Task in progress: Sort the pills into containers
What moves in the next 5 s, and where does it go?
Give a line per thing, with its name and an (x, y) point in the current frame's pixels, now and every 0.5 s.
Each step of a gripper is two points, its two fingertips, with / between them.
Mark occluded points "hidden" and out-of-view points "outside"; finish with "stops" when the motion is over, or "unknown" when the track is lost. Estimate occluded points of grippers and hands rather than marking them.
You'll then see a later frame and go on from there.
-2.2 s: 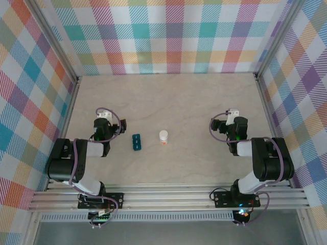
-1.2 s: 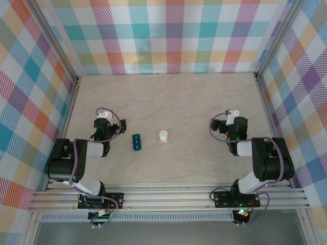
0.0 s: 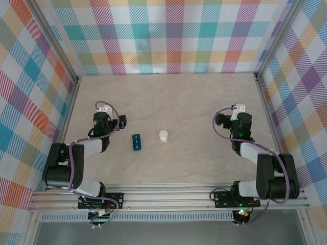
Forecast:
robot's left gripper: (105, 117)/(122, 116) (97, 103)/(116, 100) (103, 117)/(119, 109) (109, 127)/(124, 117) (109, 125)/(124, 116) (113, 125)/(128, 115) (115, 126)/(129, 116) (116, 126)/(131, 117) stops
robot's right gripper: (220, 112)/(238, 114) (226, 101)/(242, 108) (196, 119)/(211, 122) (158, 148)/(174, 144) (157, 148)/(174, 144) (156, 144)/(174, 139) (159, 138)/(176, 134) (162, 136)/(179, 132) (162, 137)/(179, 133) (168, 136)/(185, 133) (180, 136)/(196, 133)

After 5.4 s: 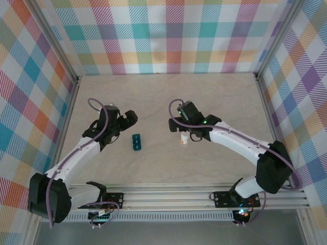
teal pill organizer: (136, 142) (136, 142) (136, 142) (136, 142) (139, 142) (146, 144) (149, 147) (151, 149) stops
robot's left gripper: (119, 125)/(133, 116) (113, 121)/(128, 112) (98, 124)/(111, 111) (100, 130)/(112, 116) (101, 129)/(113, 115) (102, 127)/(114, 113) (103, 127)/(115, 113) (105, 127)/(117, 113) (107, 125)/(119, 113) (108, 121)/(120, 109) (108, 121)/(120, 109)
robot's right gripper: (173, 123)/(191, 120) (149, 132)/(166, 127) (132, 135)/(148, 129) (130, 136)/(146, 129) (134, 135)/(150, 129) (147, 136)/(163, 129) (154, 138)/(170, 131) (157, 145)/(173, 138) (154, 148)/(170, 140) (150, 156)/(162, 144) (150, 158)/(160, 147)

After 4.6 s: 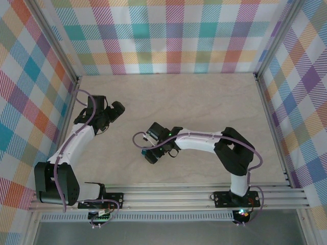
teal pill organizer: (150, 152) (151, 150) (152, 148) (154, 145) (161, 139) (161, 126) (163, 121) stops
robot's left gripper: (108, 121)/(120, 109) (108, 121)/(120, 109) (108, 121)/(120, 109) (114, 119)/(126, 108) (123, 121)/(136, 111) (137, 124)/(146, 114) (146, 121)/(154, 111) (152, 122)/(160, 113) (155, 121)/(163, 112) stops
robot's right gripper: (150, 158)/(161, 146) (150, 158)/(159, 148) (150, 157)/(157, 150) (154, 154)/(160, 149) (160, 150)/(166, 146) (157, 134)/(164, 132) (158, 131)/(165, 130) stops

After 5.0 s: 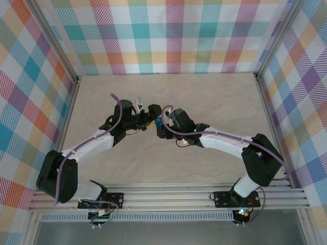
teal pill organizer: (163, 121) (164, 121) (164, 121) (162, 123) (158, 128) (154, 134) (154, 138) (154, 138) (155, 135) (156, 133) (156, 133)
robot's left gripper: (155, 120)/(164, 111) (156, 121)/(165, 112) (158, 119)/(167, 110) (153, 116)/(164, 107) (133, 115)/(142, 103) (130, 119)/(140, 107) (131, 120)/(140, 107) (131, 119)/(141, 107) (132, 120)/(142, 108) (126, 124)/(140, 114) (126, 133)/(142, 127)
robot's right gripper: (158, 131)/(164, 130) (158, 131)/(165, 130) (158, 130)/(164, 130) (159, 132)/(165, 132) (156, 139)/(163, 137) (154, 144)/(160, 140) (154, 148)/(161, 140) (158, 147)/(167, 138) (163, 133)/(173, 125) (162, 120)/(175, 117) (160, 126)/(172, 123)

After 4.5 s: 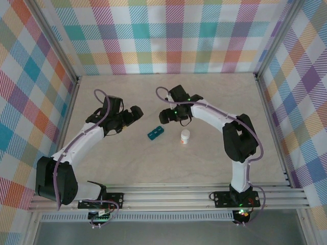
robot's left gripper: (126, 124)/(140, 114) (126, 133)/(142, 127) (129, 133)/(146, 132) (132, 135)/(150, 136) (136, 136)/(153, 139) (137, 134)/(154, 138) (138, 133)/(154, 137) (135, 132)/(152, 136) (132, 129)/(149, 131) (129, 123)/(146, 123) (131, 124)/(147, 125)
robot's right gripper: (162, 121)/(175, 118) (160, 126)/(172, 123) (159, 128)/(171, 124) stops

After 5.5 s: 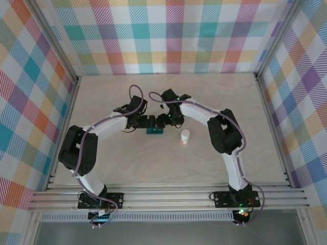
teal pill organizer: (155, 131) (155, 131) (155, 131) hidden hidden hidden hidden (163, 129) stops
robot's left gripper: (135, 123)/(151, 123) (138, 128)/(154, 127) (143, 130)/(159, 129) (150, 130)/(165, 129) (157, 129)/(173, 129) (155, 129)/(172, 129) (151, 124)/(168, 123) (142, 123)/(159, 123) (136, 120)/(154, 119) (133, 119)/(151, 116) (129, 116)/(148, 114)
robot's right gripper: (161, 127)/(173, 124) (172, 121)/(185, 120) (183, 131)/(197, 131) (185, 131)/(200, 131) (187, 133)/(202, 133) (187, 133)/(201, 133) (183, 130)/(197, 130) (178, 133)/(193, 132) (179, 138)/(192, 135) (181, 137)/(191, 135) (181, 136)/(188, 135)

